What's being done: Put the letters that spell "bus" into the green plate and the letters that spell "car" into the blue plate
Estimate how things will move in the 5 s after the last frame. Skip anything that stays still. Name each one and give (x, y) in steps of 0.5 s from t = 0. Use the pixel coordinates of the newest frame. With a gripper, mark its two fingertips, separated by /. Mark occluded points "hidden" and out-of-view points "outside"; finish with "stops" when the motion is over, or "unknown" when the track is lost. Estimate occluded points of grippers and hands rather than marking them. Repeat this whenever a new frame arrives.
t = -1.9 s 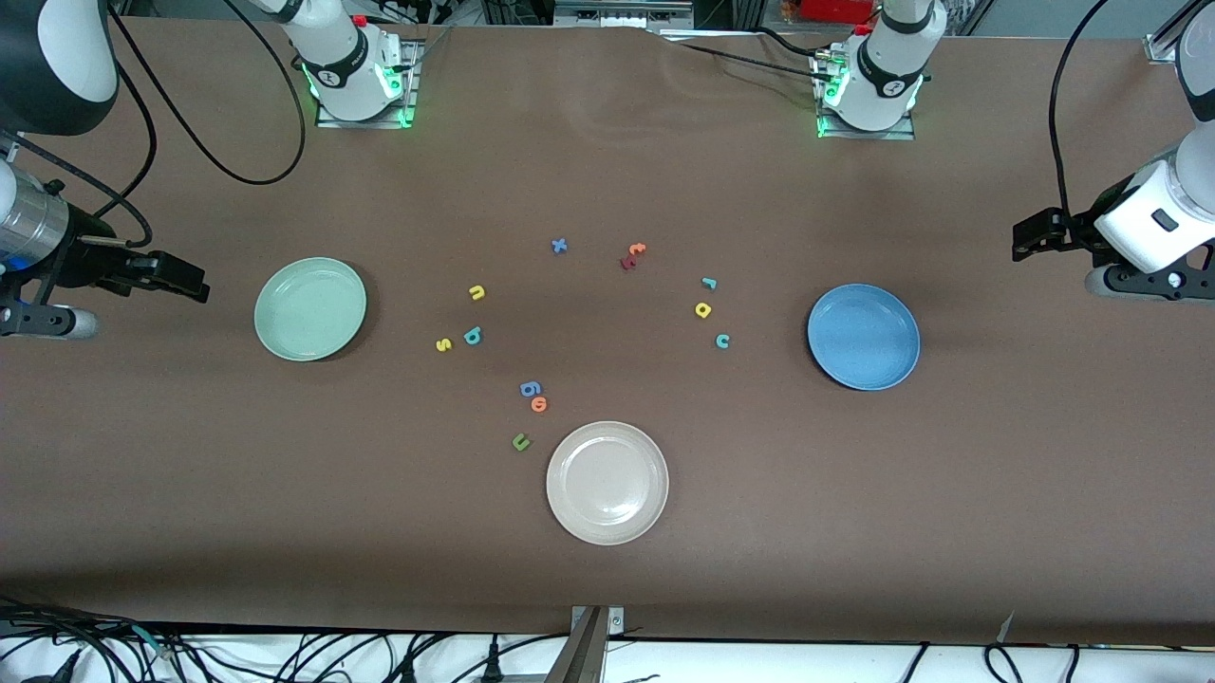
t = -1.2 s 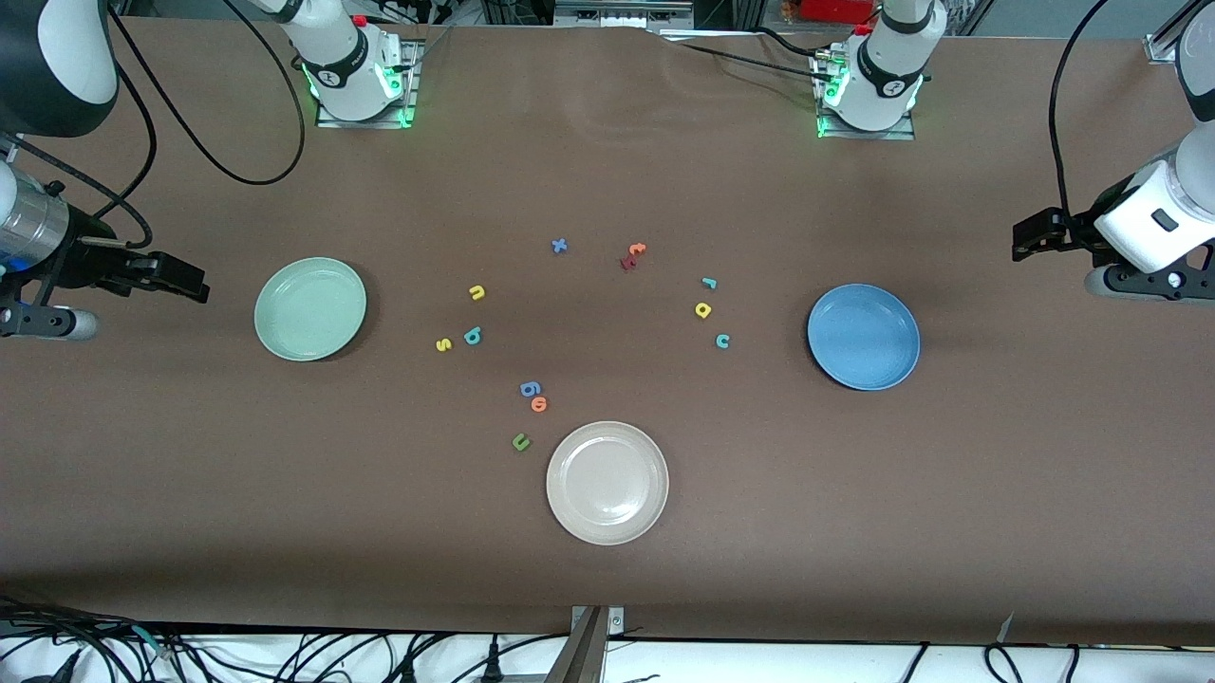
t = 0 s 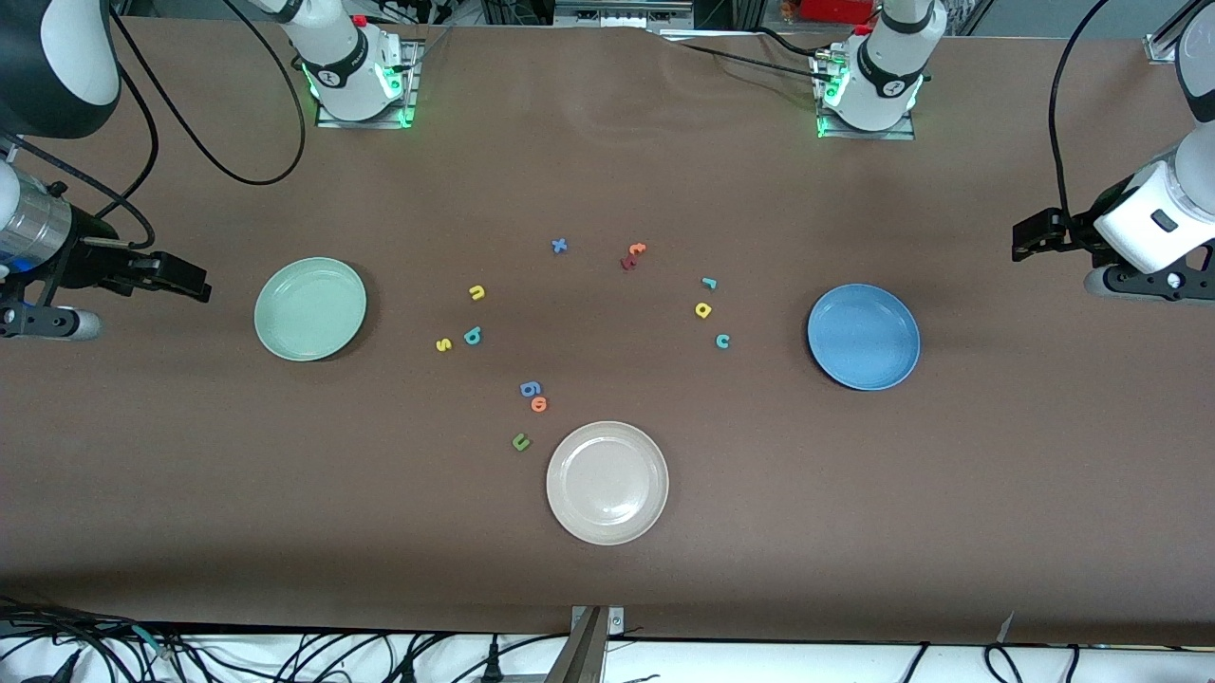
robot's left gripper: (1016, 254)/(1090, 260) (1015, 254)/(1089, 260) (1011, 255)/(1085, 262) (1011, 255)/(1084, 262) (1010, 255)/(1083, 262) (1009, 255)/(1082, 262) (1008, 255)/(1082, 262) (1008, 256)/(1081, 263) (1008, 256)/(1080, 263) (981, 259)/(1052, 268) (876, 283)/(936, 291)
robot's right gripper: (136, 290)/(205, 296) (136, 290)/(205, 296) (136, 290)/(205, 296) (136, 290)/(205, 296) (136, 290)/(205, 296) (136, 290)/(206, 296) (136, 290)/(206, 296) (136, 290)/(206, 296) (136, 290)/(206, 296) (142, 290)/(210, 296) (248, 290)/(311, 307)

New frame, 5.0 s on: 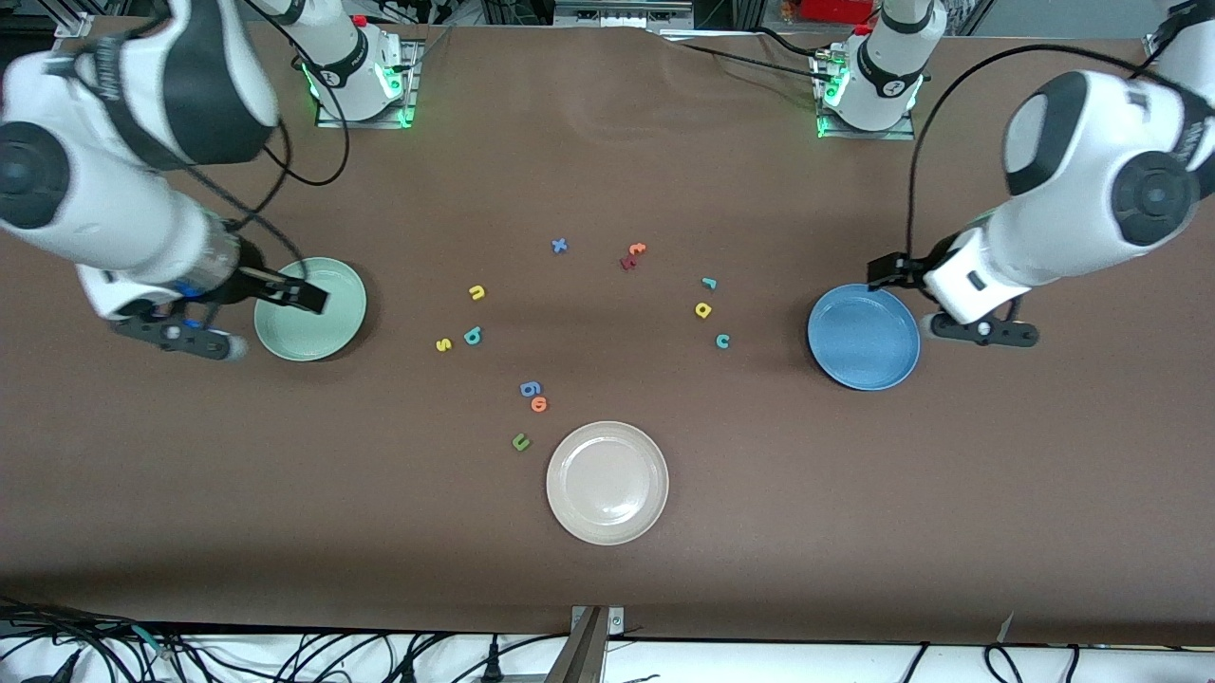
robot's left gripper: (870, 284)/(931, 292) (764, 299)/(818, 303) (716, 314)/(765, 318) (705, 331)/(751, 334) (702, 343)/(744, 342) (706, 347)/(733, 345) (707, 347)/(730, 346) (707, 347)/(731, 345) (704, 344)/(728, 342) stops
robot's right gripper: (256, 289)/(320, 307) (373, 286)/(425, 316) (437, 277)/(474, 313) (462, 266)/(492, 300) (462, 266)/(490, 299) (466, 274)/(491, 303) (471, 280)/(489, 302) (477, 288)/(485, 297) (459, 286)/(467, 295) (357, 278)/(368, 287) (282, 278)/(295, 283)

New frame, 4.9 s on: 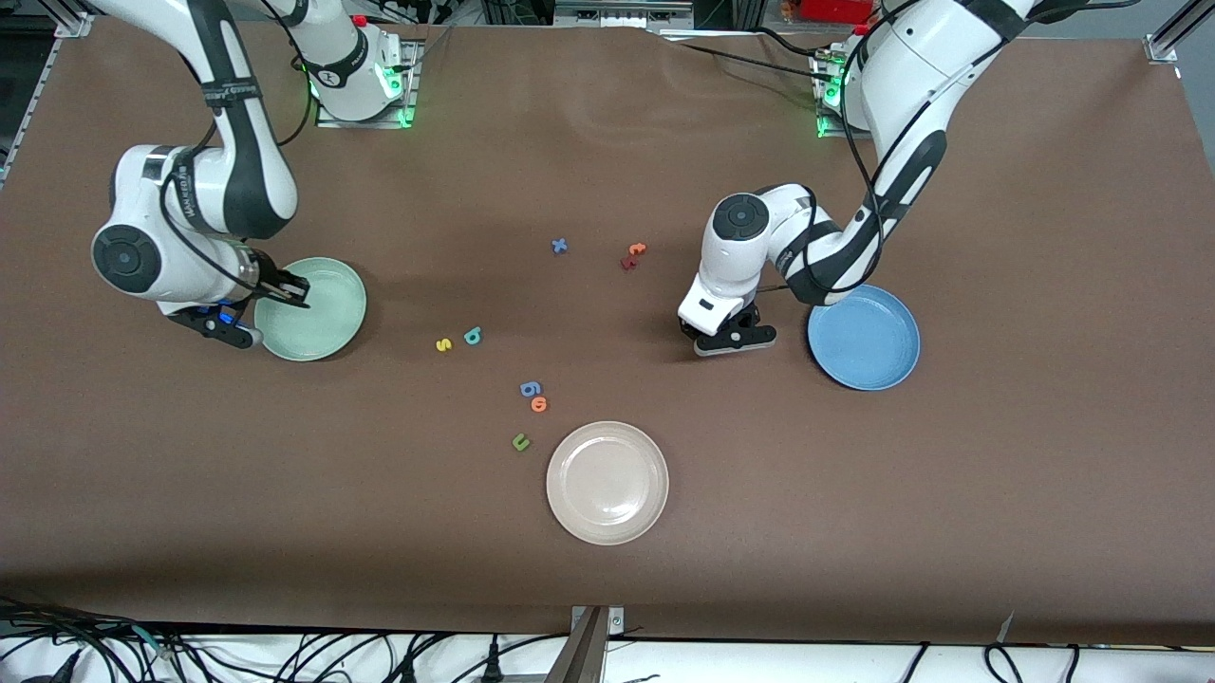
robot's left gripper: (707, 343)/(719, 341) (735, 356)/(747, 354) (801, 357)/(815, 356) (860, 340)/(874, 341) (841, 333)/(883, 336) (779, 320)/(832, 323) (707, 311)/(757, 309) (685, 324)/(732, 318) (680, 326)/(725, 314) (679, 338)/(723, 323) (678, 345)/(723, 330)
robot's right gripper: (289, 279)/(302, 284) (287, 285)/(300, 289) (282, 286)/(296, 290) (263, 288)/(309, 298) (316, 303)/(370, 308) (370, 332)/(422, 327) (401, 343)/(448, 340) (421, 342)/(459, 342) (424, 349)/(455, 347) stops

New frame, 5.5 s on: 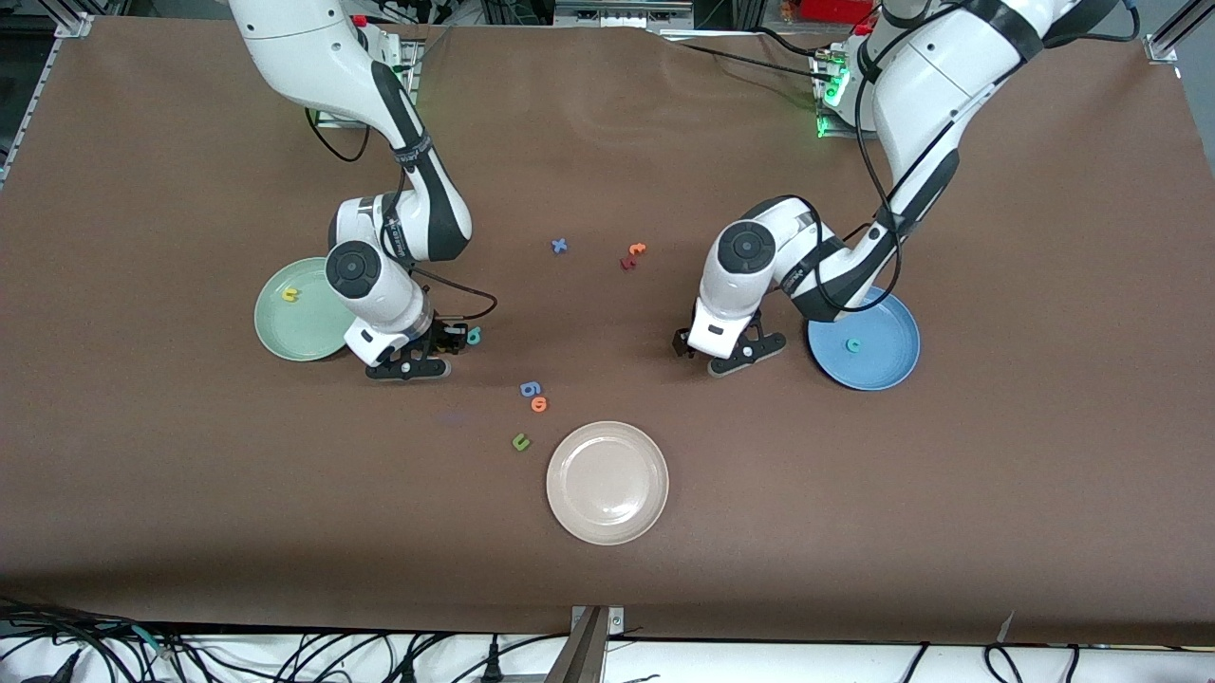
robot's left gripper: (689, 351)/(730, 334) (707, 339)/(754, 331) (711, 323)/(759, 318) (688, 320)/(735, 315) (681, 317)/(725, 311) (671, 311)/(713, 306) (680, 312)/(705, 309) (683, 311)/(702, 309) (686, 309)/(702, 307) (709, 318)/(725, 316) (787, 336)/(805, 335)
robot's right gripper: (433, 351)/(455, 350) (437, 352)/(451, 351) (420, 351)/(434, 350) (346, 316)/(360, 319) (314, 297)/(327, 299) (312, 300)/(326, 302) (299, 301)/(340, 308) (354, 301)/(402, 314) (409, 307)/(451, 332) (448, 311)/(479, 344) (456, 316)/(483, 350)

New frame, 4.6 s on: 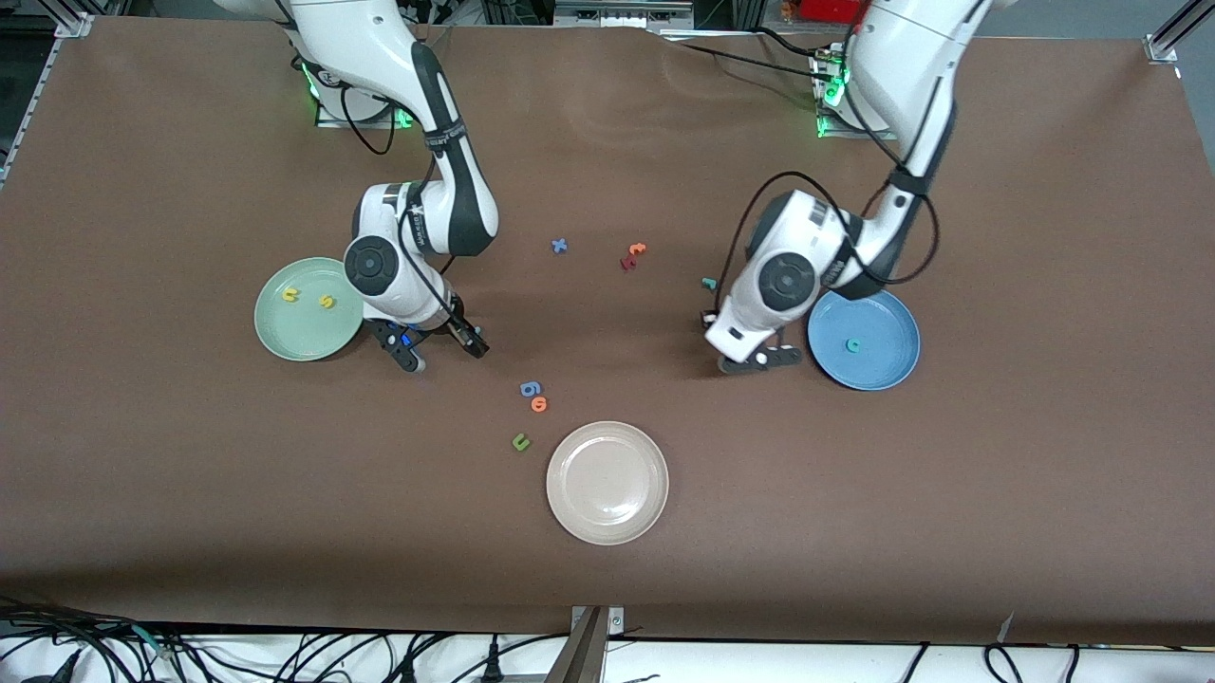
teal letter b: hidden hidden hidden hidden hidden hidden (459, 330) (385, 311) hidden hidden hidden
robot's left gripper: (722, 323)/(739, 321) (797, 336)/(814, 335) (822, 322)/(839, 321) (823, 306)/(839, 305) (831, 306)/(854, 306) (801, 299)/(850, 300) (725, 275)/(773, 276) (692, 281)/(738, 279) (690, 283)/(724, 280) (694, 283)/(716, 281) (695, 282)/(712, 280)
robot's right gripper: (451, 312)/(481, 345) (456, 317)/(482, 351) (458, 321)/(481, 350) (459, 321)/(480, 350) (461, 323)/(482, 352) (471, 336)/(478, 347) (456, 331)/(464, 342) (374, 313)/(386, 321) (295, 314)/(308, 319) (303, 329)/(316, 333) (299, 325)/(312, 328)

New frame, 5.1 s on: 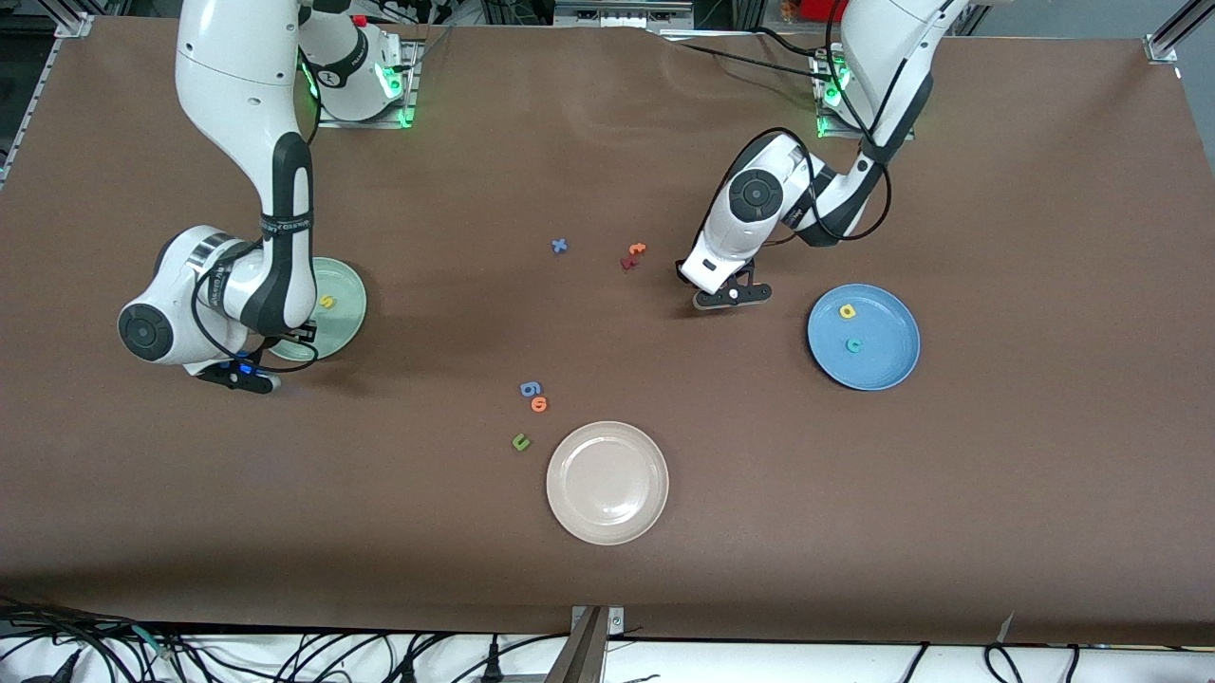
robot's left gripper: (695, 282)/(712, 280) (696, 281)/(709, 279) (712, 285)/(726, 283) (787, 303)/(802, 303) (833, 313)/(848, 314) (839, 322)/(885, 324) (881, 328)/(935, 326) (910, 328)/(966, 323) (914, 310)/(973, 305) (935, 304)/(995, 295) (935, 284)/(997, 276)
robot's right gripper: (299, 323)/(312, 326) (283, 317)/(326, 327) (252, 311)/(303, 320) (213, 291)/(272, 298) (183, 280)/(246, 288) (166, 284)/(228, 292) (147, 293)/(206, 300) (121, 290)/(184, 293) (104, 293)/(169, 296) (101, 292)/(172, 294) (94, 298)/(166, 299)

